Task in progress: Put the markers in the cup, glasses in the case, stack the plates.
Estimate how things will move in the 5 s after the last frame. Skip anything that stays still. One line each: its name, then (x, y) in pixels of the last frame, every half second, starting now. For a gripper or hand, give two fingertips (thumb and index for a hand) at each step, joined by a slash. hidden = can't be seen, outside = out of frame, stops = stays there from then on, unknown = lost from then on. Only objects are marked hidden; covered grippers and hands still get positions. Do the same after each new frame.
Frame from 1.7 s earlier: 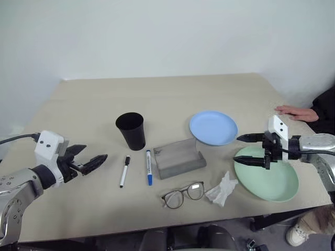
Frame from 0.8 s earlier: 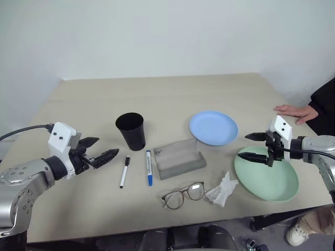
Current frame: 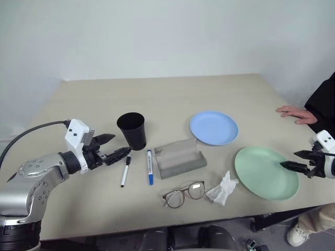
green plate: (266, 174) (264, 172) (261, 171) (256, 154) (228, 127) (205, 114) (199, 121) (196, 122) stops
crumpled white tissue: (222, 190) (221, 187) (220, 185) (216, 180) (214, 180) (212, 181) (210, 180) (208, 179) (208, 179) (208, 180) (207, 176)
eyeglasses: (184, 195) (184, 193) (184, 190) (180, 186) (177, 188) (175, 190) (174, 190) stops
grey glasses case: (179, 158) (179, 157) (178, 156) (175, 154) (171, 155) (168, 156) (166, 156) stops
blue-capped marker: (150, 167) (150, 166) (150, 165) (147, 164) (143, 166) (140, 168) (138, 168) stops
black-capped marker: (125, 172) (125, 171) (126, 170) (124, 169) (119, 172) (115, 175) (113, 176) stops
left gripper: (116, 135)/(132, 148) (115, 136)/(131, 149) (114, 136)/(130, 150) (114, 136)/(130, 149) (114, 135)/(131, 148) (113, 136)/(131, 149) (110, 140)/(128, 152) (109, 140)/(128, 151) (111, 139)/(129, 150) (110, 140)/(129, 152) (109, 141)/(128, 153)
right gripper: (293, 153)/(280, 164) (285, 157)/(279, 164) (277, 162)/(278, 164) (273, 149)/(274, 152) (247, 125)/(248, 128) (225, 111)/(226, 115) (217, 111)/(219, 117) (211, 115)/(214, 124) (211, 135)/(213, 150) (208, 154)/(213, 168) (207, 164)/(210, 173)
human hand: (296, 123)/(281, 116) (294, 121)/(279, 115) (292, 119)/(277, 113) (286, 116)/(272, 111) (280, 113)/(265, 107) (277, 110)/(263, 105) (275, 109)/(261, 103) (272, 108)/(258, 103) stops

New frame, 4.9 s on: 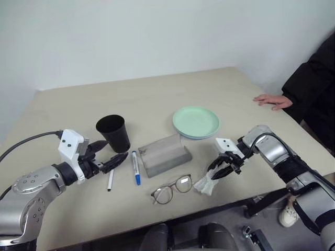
crumpled white tissue: (208, 181) (202, 155) (197, 128) (204, 116) (205, 120) stops
left gripper: (109, 141)/(128, 153) (109, 141)/(129, 152) (109, 140)/(129, 152) (109, 140)/(129, 152) (119, 141)/(136, 154) (145, 147)/(157, 164) (166, 159)/(172, 178) (170, 167)/(175, 184) (174, 176)/(177, 190) (176, 180)/(178, 189) (176, 180)/(177, 183)
right gripper: (208, 169)/(211, 179) (205, 143)/(206, 149) (202, 117)/(202, 120) (210, 103)/(206, 109) (208, 109)/(203, 124) (200, 131)/(204, 151) (197, 134)/(203, 155) (197, 135)/(202, 156) stops

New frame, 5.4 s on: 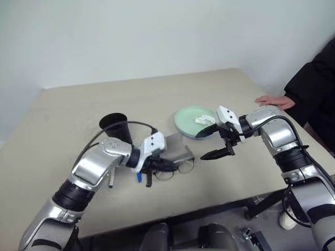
eyeglasses: (175, 168) (167, 153) (168, 153) (166, 153) (164, 152) (164, 154) (169, 167) (172, 174) stops
grey glasses case: (167, 154) (167, 154) (167, 154) (167, 154) (167, 154) (167, 155) (170, 163) (172, 168) stops
left gripper: (177, 166)/(177, 168) (170, 150)/(171, 152) (171, 150)/(171, 152) (169, 150)/(169, 152) (167, 150)/(167, 152) (167, 153)/(167, 154) (171, 165)/(172, 168) (173, 167)/(175, 171) (174, 141)/(177, 149) (169, 144)/(170, 146) (171, 154)/(172, 156)

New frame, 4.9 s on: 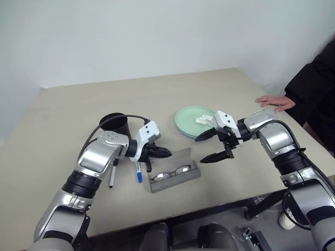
eyeglasses: (172, 174) (171, 176) (171, 177) (171, 179) (171, 181) (171, 181) hidden hidden hidden hidden hidden
grey glasses case: (173, 170) (172, 173) (172, 176) (171, 180) stops
left gripper: (171, 153)/(172, 155) (172, 159)/(173, 162) (173, 166)/(174, 168) (174, 173)/(174, 176) (174, 180)/(174, 183) (174, 182)/(174, 185) (174, 183)/(174, 185) (174, 183)/(176, 195) (165, 158)/(170, 166) (154, 140)/(161, 145) (145, 148)/(151, 149)

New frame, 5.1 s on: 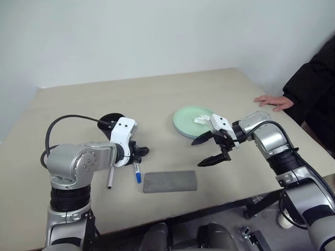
blue-capped marker: (137, 166) (137, 166) (137, 166) (136, 166) (134, 166) (134, 166) (160, 142) (145, 90) (106, 88) (112, 98) (111, 103)
left gripper: (143, 150)/(149, 150) (141, 154)/(149, 154) (137, 157)/(147, 157) (129, 163)/(138, 162) (130, 166)/(139, 165) (132, 166)/(137, 166) (158, 145)/(162, 146) (142, 92)/(149, 93) (104, 88)/(110, 88) (109, 98)/(116, 98) (109, 104)/(115, 103)

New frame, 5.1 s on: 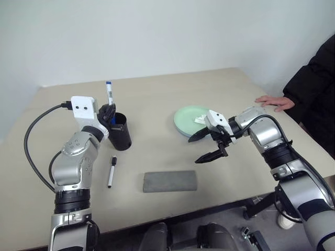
blue-capped marker: (111, 104) (115, 115) (120, 130) stops
black-capped marker: (112, 172) (112, 172) (112, 172) (112, 172) (112, 172) (112, 172) (112, 172) (112, 172) (111, 172) (109, 174) (108, 177)
left gripper: (108, 105)/(115, 104) (107, 105)/(117, 105) (104, 102)/(119, 103) (102, 93)/(117, 93) (112, 92)/(126, 94) (128, 133)/(140, 138) (116, 154)/(129, 156) (109, 160)/(120, 160) (110, 164)/(120, 163) (110, 166)/(115, 165) (113, 166)/(117, 167)

